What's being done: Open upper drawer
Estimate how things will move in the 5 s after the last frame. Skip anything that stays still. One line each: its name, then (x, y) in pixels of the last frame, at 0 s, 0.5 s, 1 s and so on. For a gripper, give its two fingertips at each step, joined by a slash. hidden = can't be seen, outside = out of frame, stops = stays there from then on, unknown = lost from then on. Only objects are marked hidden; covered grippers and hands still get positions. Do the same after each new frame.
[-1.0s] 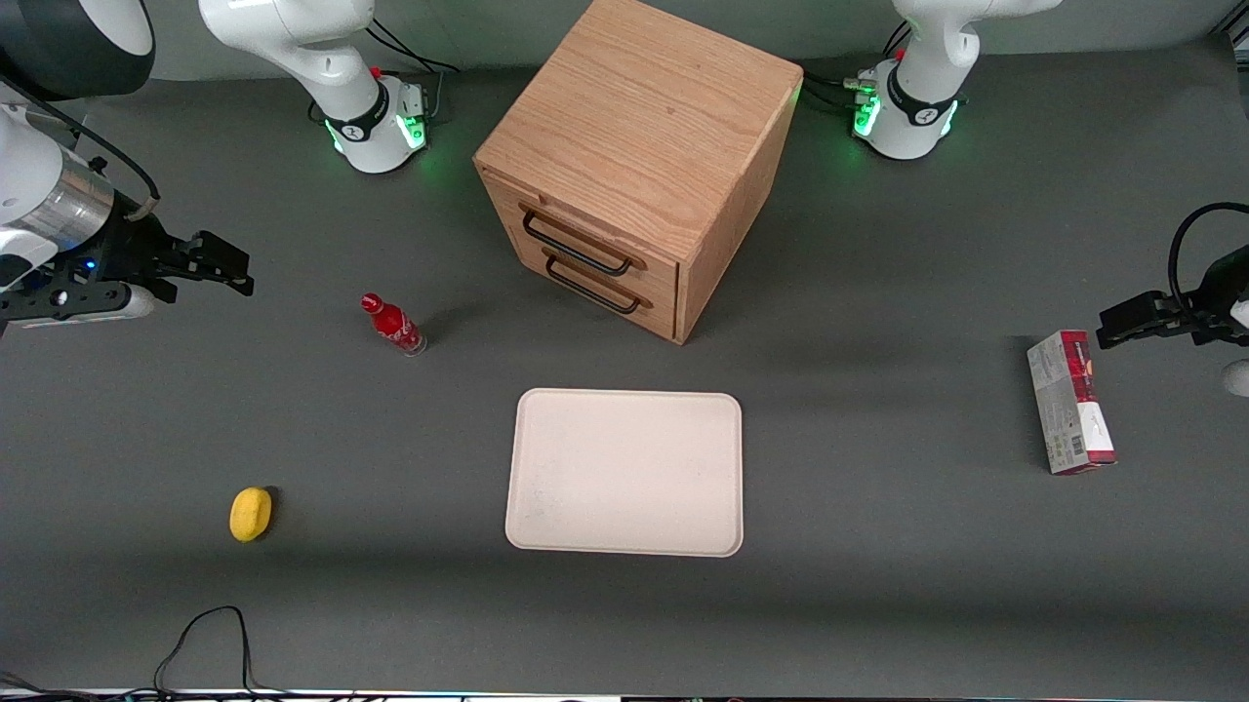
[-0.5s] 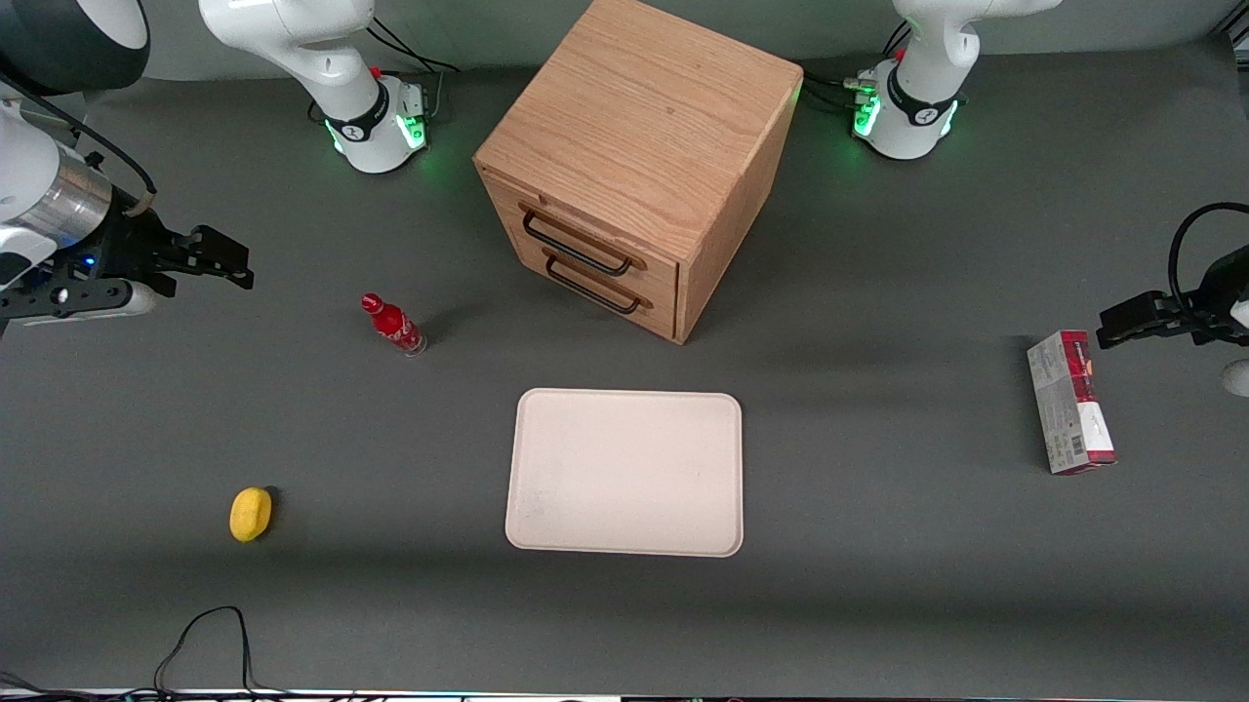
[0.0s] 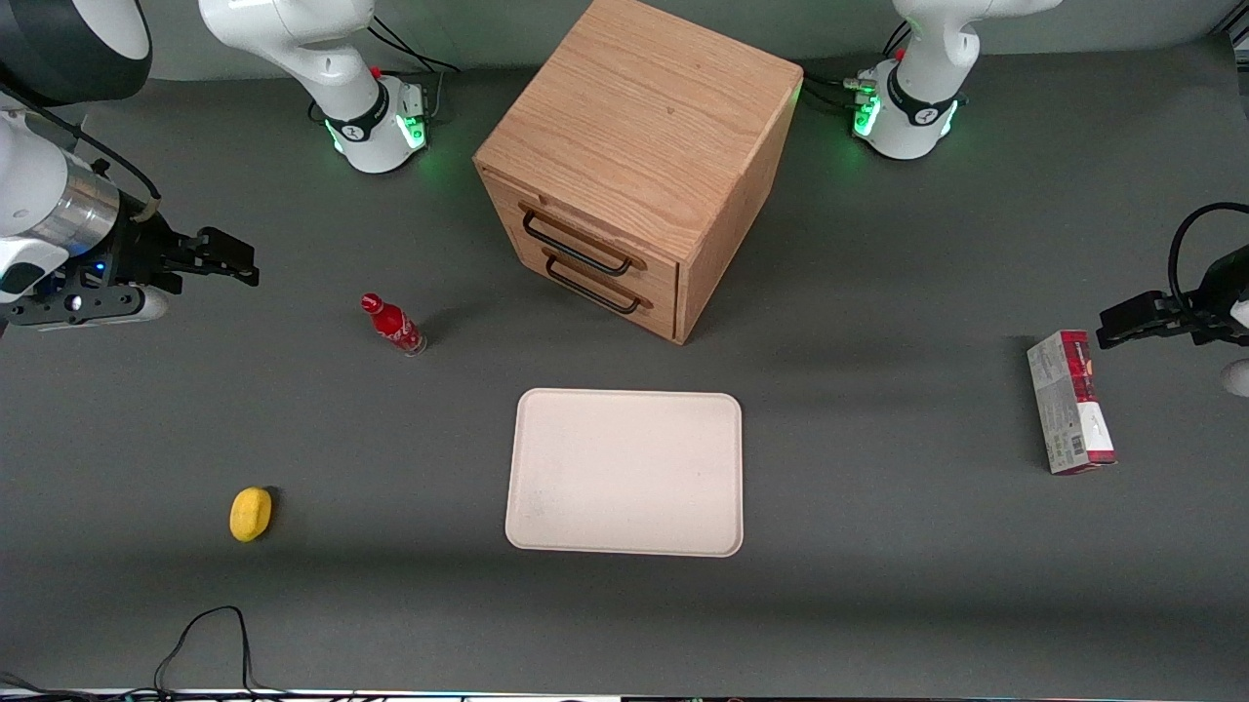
wooden upper drawer with black handle: (630, 164) (630, 164) (630, 164) (630, 164) (630, 164) (630, 164) (630, 164) (628, 168) (621, 179) (608, 200) (592, 225)
gripper: (186, 287)/(256, 279) (322, 310)/(390, 288) (422, 283)/(484, 250) (472, 260)/(530, 222) (520, 279)/(565, 229) (536, 297)/(568, 241) (550, 296)/(578, 241) (550, 301)/(577, 248) (542, 312)/(571, 259) (505, 350)/(536, 297) (506, 373)/(538, 321)

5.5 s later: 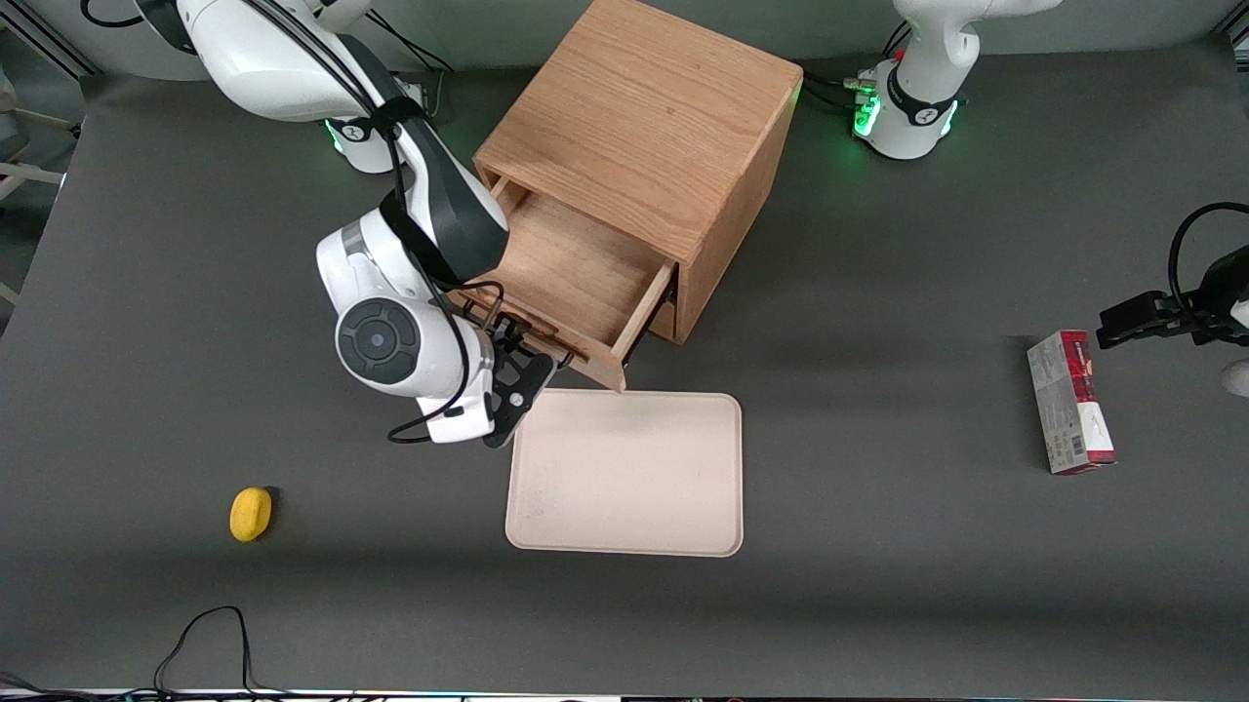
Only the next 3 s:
wooden upper drawer with black handle: (576, 250) (559, 275) (548, 293) (543, 302) stops
gripper: (485, 397)/(520, 345) (464, 421)/(501, 369) (451, 441)/(490, 390) (440, 452)/(480, 401) (422, 459)/(466, 405) (314, 416)/(367, 363) (221, 360)/(284, 329)

